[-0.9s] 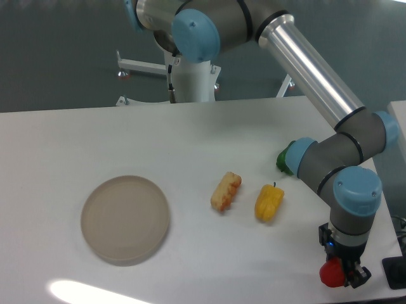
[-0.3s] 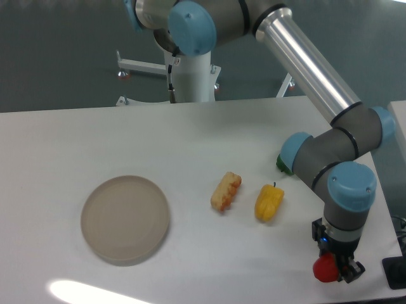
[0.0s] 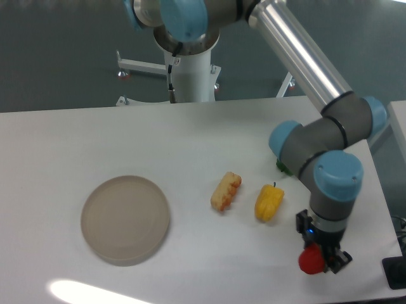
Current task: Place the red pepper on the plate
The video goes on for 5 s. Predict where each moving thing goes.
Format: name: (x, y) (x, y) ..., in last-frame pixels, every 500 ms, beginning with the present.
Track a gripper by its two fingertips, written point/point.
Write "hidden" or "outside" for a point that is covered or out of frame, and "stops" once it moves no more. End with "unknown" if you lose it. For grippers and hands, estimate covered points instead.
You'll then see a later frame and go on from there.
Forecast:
red pepper: (313, 259) (262, 225) (200, 208) (148, 207) (126, 208) (122, 208) (120, 209) (119, 209) (120, 208) stops
gripper: (326, 268)/(312, 252) (280, 230)/(264, 218) (204, 212)/(187, 203) (154, 206)/(137, 201) (137, 209)/(119, 205) (133, 210)/(114, 205) (132, 210)/(114, 206) (131, 211)/(112, 206) (136, 210)/(107, 202) (151, 203)/(116, 195) (235, 200)/(200, 188)

